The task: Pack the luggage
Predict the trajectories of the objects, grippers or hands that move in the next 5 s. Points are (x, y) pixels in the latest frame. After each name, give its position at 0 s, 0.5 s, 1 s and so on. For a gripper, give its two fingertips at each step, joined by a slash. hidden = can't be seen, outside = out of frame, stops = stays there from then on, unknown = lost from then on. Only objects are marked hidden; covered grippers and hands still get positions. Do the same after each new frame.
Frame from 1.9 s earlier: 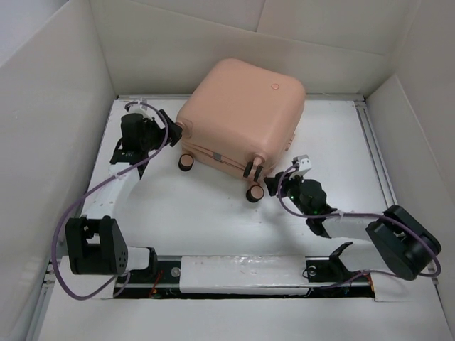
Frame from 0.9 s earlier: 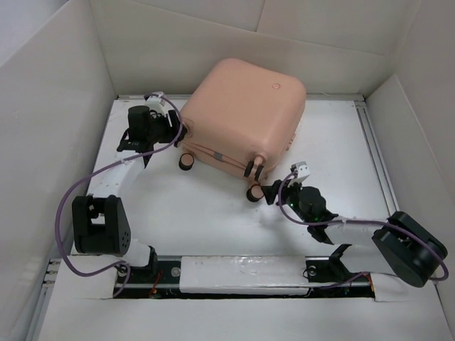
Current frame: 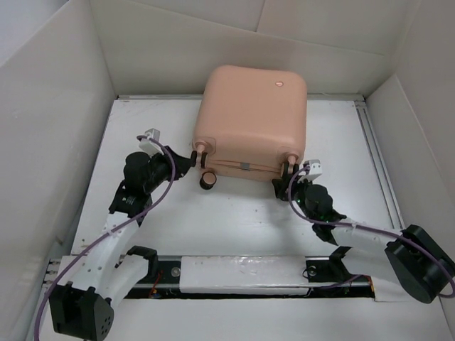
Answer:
robot's left gripper: (188, 161)/(193, 160) (183, 149)/(205, 145) (194, 157)/(216, 155) (200, 155)/(211, 153) (200, 156)/(211, 154) (201, 157)/(212, 155) (201, 157)/(212, 155) (201, 158)/(212, 155) (202, 158)/(212, 155) (195, 155)/(205, 152) (208, 162)/(217, 159)
robot's right gripper: (273, 179)/(285, 177) (276, 181)/(290, 181) (287, 181)/(299, 183) (290, 178)/(303, 180) (291, 172)/(300, 171) (290, 170)/(295, 169) (293, 166)/(295, 166) (292, 163)/(292, 163) (287, 164)/(287, 164) (277, 176)/(277, 176) (235, 189)/(235, 189)

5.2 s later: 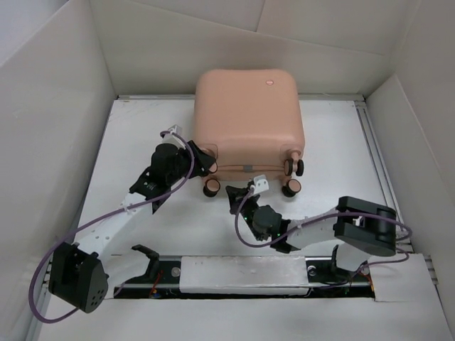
pink hard-shell suitcase: (248, 127) (245, 130) (243, 131) (241, 128) (242, 126) (241, 125) (240, 125) stops
robot's left gripper: (205, 162)/(214, 159) (199, 165)/(209, 161) (197, 165)/(206, 162) (191, 162)/(201, 159) (193, 156)/(203, 153) stops
robot's right gripper: (228, 185)/(228, 185) (274, 183)/(281, 184) (277, 179)/(285, 179) (274, 183)/(284, 183) (287, 175)/(296, 176) (281, 173)/(289, 173) (285, 169)/(285, 169) (281, 175)/(282, 175) (278, 175)/(288, 175) (282, 174)/(291, 172) (284, 164)/(294, 162)

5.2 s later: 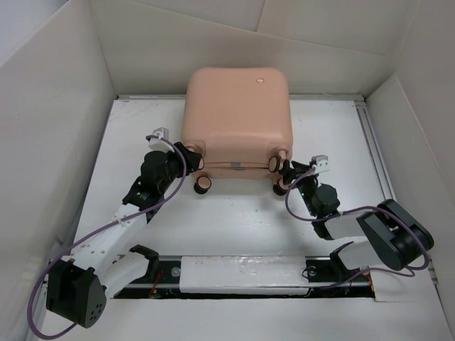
robot's right gripper: (282, 162)/(291, 161) (283, 174)/(294, 173) (282, 163)/(290, 161) (287, 163)/(296, 161) (283, 165)/(293, 164) (282, 163)/(291, 162) (285, 171)/(292, 170) (282, 169)/(288, 168) (280, 174)/(281, 174) (274, 171)/(275, 171) (258, 163)/(260, 163)

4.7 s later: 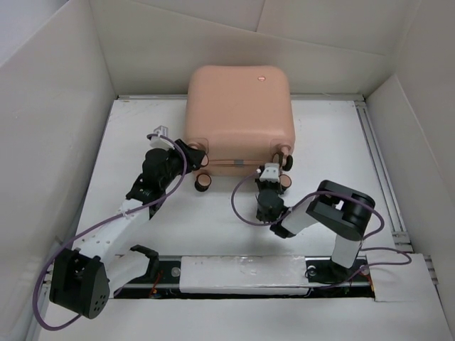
pink hard-shell suitcase: (240, 123) (230, 117) (232, 122) stops
robot's left gripper: (196, 155)/(205, 152) (202, 155)/(210, 151) (211, 164)/(220, 160) (204, 167)/(214, 163) (204, 167)/(214, 163) (205, 167)/(214, 163) (205, 167)/(215, 163) stops
robot's right gripper: (271, 169)/(272, 169) (216, 171)/(216, 171) (218, 181)/(218, 181) (283, 171)/(288, 171) (274, 169)/(282, 168) (272, 164)/(279, 163) (273, 163)/(274, 163) (245, 174)/(245, 174) (223, 203)/(223, 203) (276, 168)/(285, 169) (278, 160)/(289, 160)

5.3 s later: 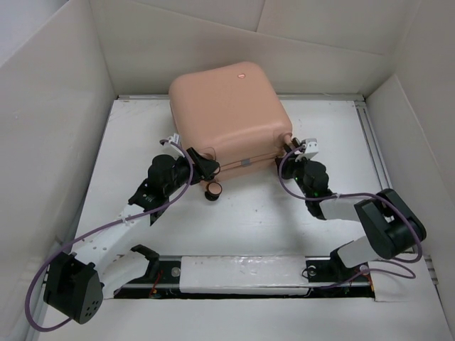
robot's left gripper: (209, 166)/(218, 163) (208, 166)/(218, 163) (209, 167)/(218, 163) (209, 167)/(218, 163) (209, 166)/(218, 163) (209, 166)/(218, 163) (209, 167)/(219, 163) (217, 169)/(227, 165) (218, 169)/(226, 164) (231, 170)/(241, 166) (200, 160)/(210, 160)
robot's right gripper: (276, 157)/(284, 156) (275, 158)/(276, 158) (240, 172)/(240, 172) (272, 158)/(283, 158) (270, 160)/(280, 159) (272, 158)/(273, 158) (265, 164)/(265, 164) (211, 187)/(211, 187) (195, 187)/(195, 187) (199, 195)/(204, 193) (207, 210)/(217, 204)

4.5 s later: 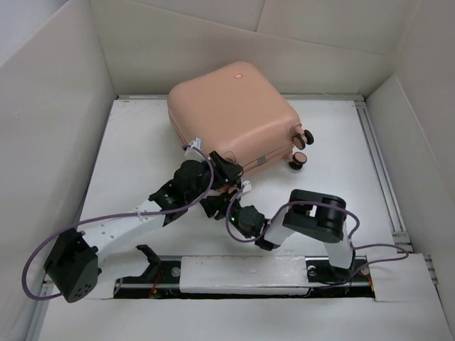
robot's left gripper: (232, 171)/(242, 167) (199, 162)/(208, 161) (212, 192)/(222, 192) (212, 190)/(222, 190) (215, 184)/(221, 184) (216, 183)/(218, 183) (206, 180)/(208, 180) (187, 171)/(189, 170) (183, 170)/(185, 169) stops
robot's right gripper: (199, 199)/(206, 197) (207, 210)/(217, 204) (227, 188)/(244, 182) (223, 180)/(243, 172) (219, 178)/(236, 170) (217, 179)/(233, 171) (221, 181)/(236, 172) (242, 180)/(242, 180) (217, 180)/(238, 167) (186, 179)/(206, 170) (183, 176)/(201, 171)

